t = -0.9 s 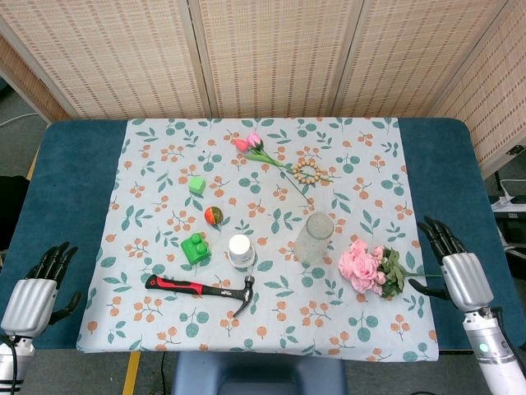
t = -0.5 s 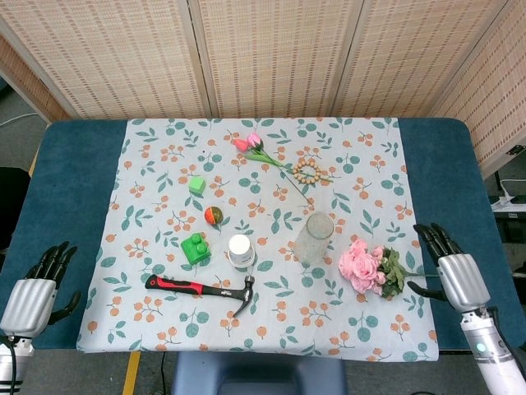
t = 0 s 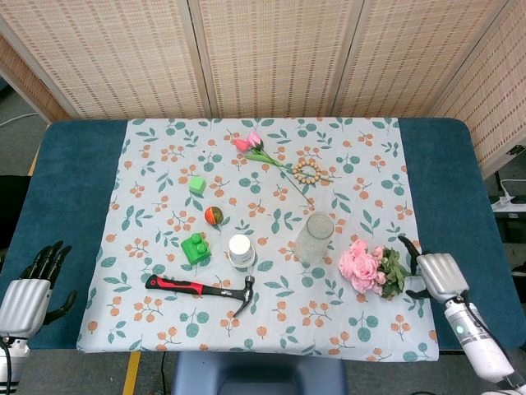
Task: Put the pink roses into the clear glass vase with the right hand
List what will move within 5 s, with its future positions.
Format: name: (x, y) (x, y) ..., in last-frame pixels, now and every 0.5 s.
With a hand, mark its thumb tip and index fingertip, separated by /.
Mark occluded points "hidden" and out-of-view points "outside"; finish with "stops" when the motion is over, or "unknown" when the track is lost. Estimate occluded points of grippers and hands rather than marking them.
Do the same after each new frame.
pink rose bouquet: (375, 269) (375, 269) (374, 268) (379, 249) (367, 231) (311, 216) (294, 210) (302, 204) (318, 200) (320, 206) (320, 208)
right robot hand: (406, 291)/(399, 236) (391, 295)/(374, 240) (379, 287)/(367, 246) (381, 269)/(381, 235) (372, 259)/(372, 212) (322, 247)/(316, 193) (305, 240)/(300, 188) (312, 233)/(310, 186) (319, 226)/(327, 183) (322, 232)/(330, 183) (322, 237)/(330, 173)

